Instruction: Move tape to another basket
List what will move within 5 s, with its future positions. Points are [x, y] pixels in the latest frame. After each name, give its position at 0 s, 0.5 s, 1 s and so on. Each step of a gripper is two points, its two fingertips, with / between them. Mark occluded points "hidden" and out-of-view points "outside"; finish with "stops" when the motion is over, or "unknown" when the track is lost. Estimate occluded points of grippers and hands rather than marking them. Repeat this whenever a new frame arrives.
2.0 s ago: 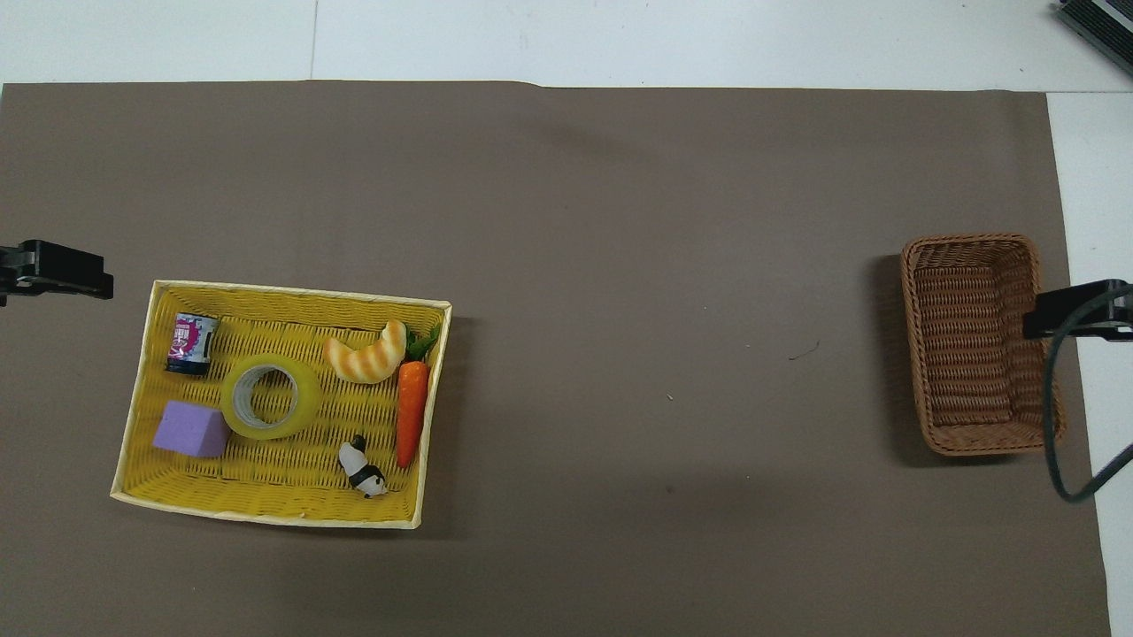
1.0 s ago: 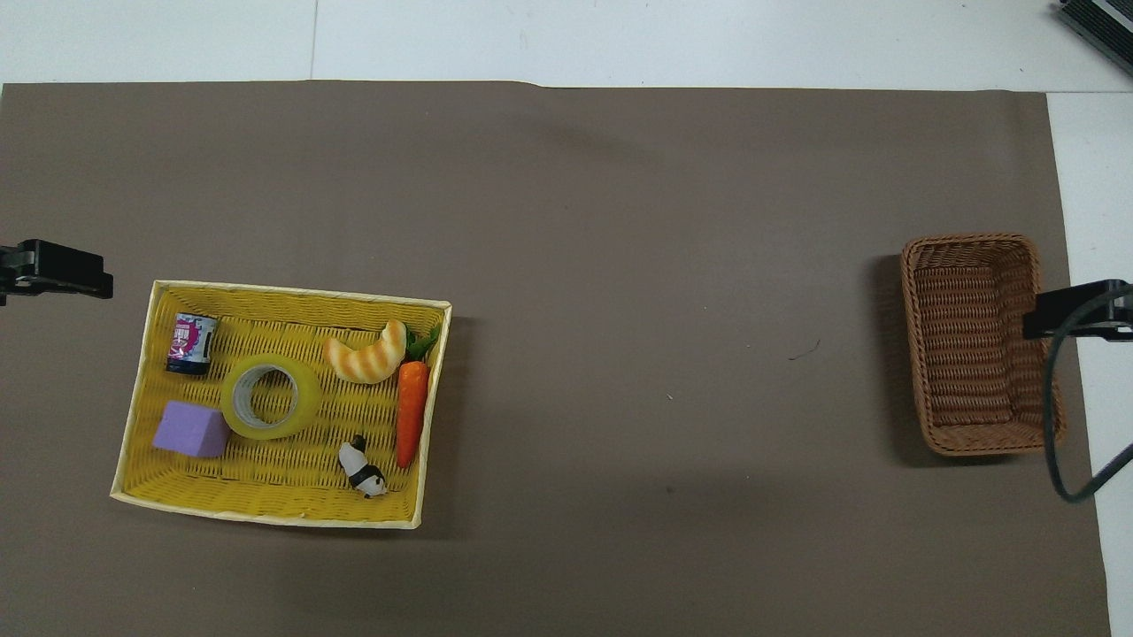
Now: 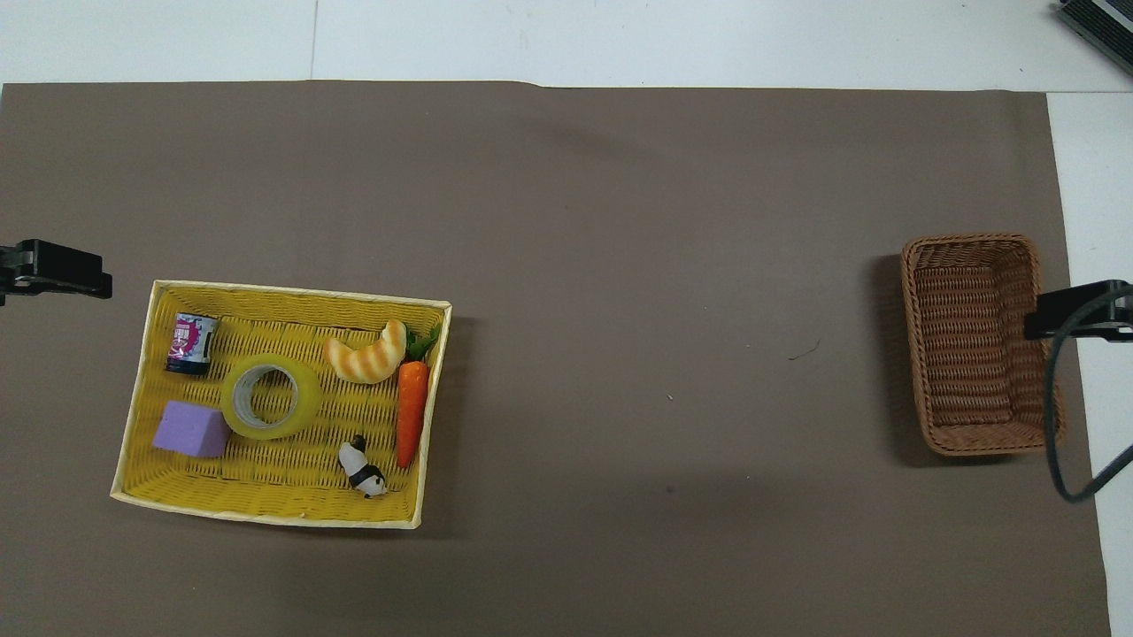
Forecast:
yellow tape roll: [271, 396] [271, 396] [271, 396] [271, 396] [271, 396] [271, 396] [271, 396] [271, 396] [271, 406] [262, 409] [238, 372]
robot's left gripper: [98, 285]/outside [96, 285]/outside [99, 290]/outside [122, 318]/[29, 309] [141, 371]/[68, 335] [186, 382]/[125, 343] [240, 388]/[186, 350] [278, 394]/[230, 359] [268, 406]/[239, 384] [248, 397]/[237, 388] [218, 363]/[203, 357]

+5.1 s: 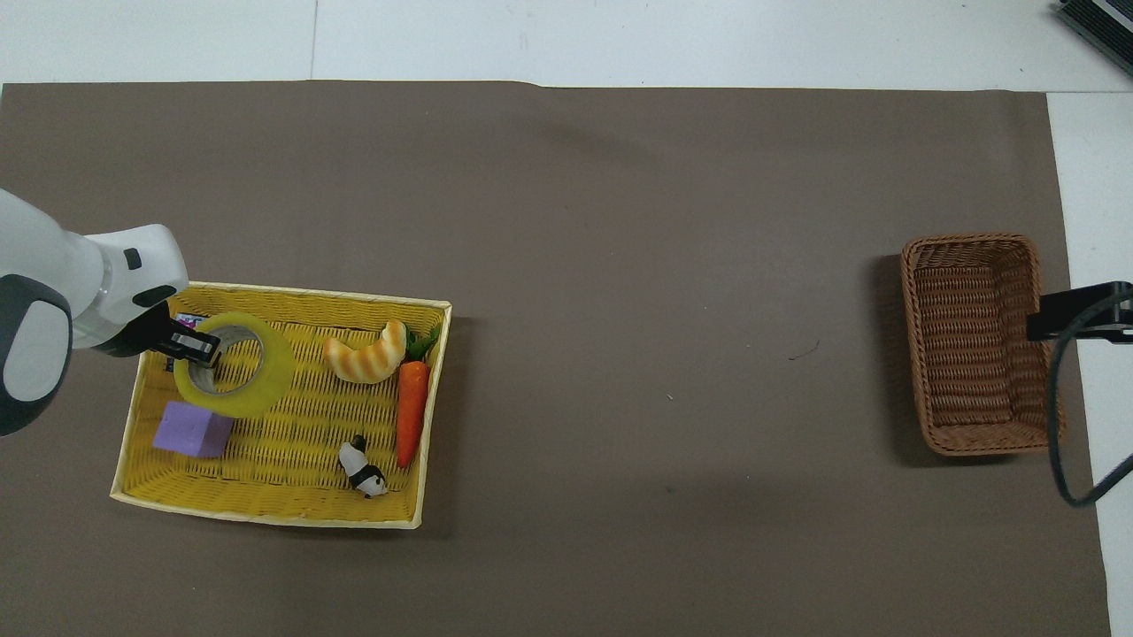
yellow tape roll: [234, 364] [207, 320] [231, 310] [381, 325] [532, 319] [615, 313] [660, 314] [685, 299] [758, 287] [879, 289] [974, 302]
robot's left gripper: [211, 357]/[195, 352] [178, 324]/[158, 325] [201, 321]/[180, 326] [346, 338]/[325, 344] [504, 336]/[484, 345] [601, 329]/[581, 340] [624, 326]/[604, 336] [646, 304]/[595, 332] [592, 259]/[507, 317] [489, 284]/[400, 319] [255, 232]/[162, 258]
robot's right gripper: outside/[1037, 328] outside/[1036, 328] [1046, 311]/[950, 302] [818, 283]/[738, 265] [713, 303]/[647, 284] [710, 310]/[646, 291] [707, 306]/[662, 299] [695, 302]/[694, 302] [744, 295]/[744, 295] [912, 301]/[912, 301] [969, 308]/[969, 308]

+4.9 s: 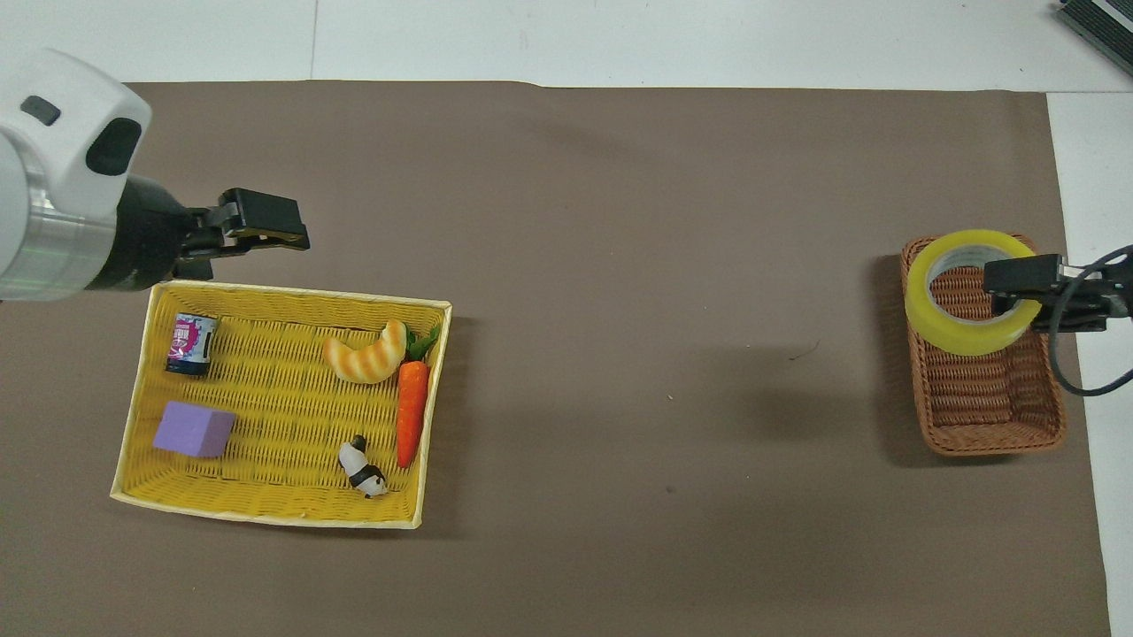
yellow tape roll: [974, 292] [974, 335] [989, 357] [985, 357] [986, 340] [986, 305] stops
robot's left gripper: [299, 236]/[210, 265] [153, 260]/[54, 273] [86, 264]/outside [87, 268]/outside [76, 303]/outside [68, 308]/outside [68, 308]/outside [68, 309]/outside [58, 309]/outside stops
robot's right gripper: [972, 303]/[972, 303] [975, 338]/[975, 338] [992, 358]/[992, 358] [989, 357]/[989, 357] [1010, 341]/[985, 343] [1026, 279]/[976, 290] [1022, 254]/[946, 260] [1026, 262]/[939, 255] outside/[1036, 279] [1123, 314]/[1022, 289] [1112, 314]/[1011, 291]

